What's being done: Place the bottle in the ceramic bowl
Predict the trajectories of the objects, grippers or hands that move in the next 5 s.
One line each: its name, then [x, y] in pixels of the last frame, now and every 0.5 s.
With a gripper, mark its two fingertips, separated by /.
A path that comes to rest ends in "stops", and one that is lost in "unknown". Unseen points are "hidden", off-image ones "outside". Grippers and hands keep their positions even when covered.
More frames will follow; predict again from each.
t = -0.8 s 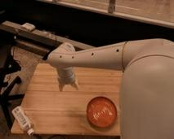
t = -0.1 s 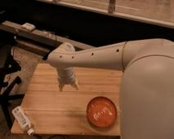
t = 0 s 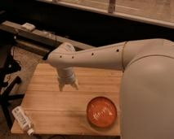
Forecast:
robot's right gripper: [61, 91]/[78, 90] [61, 91]/[78, 90] [61, 91]/[78, 90] [61, 92]/[78, 90] [47, 100]/[64, 94] [26, 118]/[44, 105] [10, 136]/[27, 118] [10, 136]/[25, 119] [12, 133]/[27, 117] [15, 132]/[30, 117] [20, 127]/[26, 121]

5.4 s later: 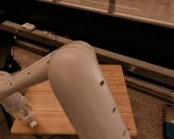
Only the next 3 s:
clear plastic bottle with white cap: [26, 115] [48, 101] [73, 100] [91, 106] [101, 111] [101, 113] [102, 116]
robot's right gripper: [23, 118]/[25, 117] [45, 102]/[46, 101] [71, 98]/[72, 97] [92, 102]/[94, 102] [101, 109]/[109, 111] [94, 111]/[112, 114] [93, 111]/[113, 114]

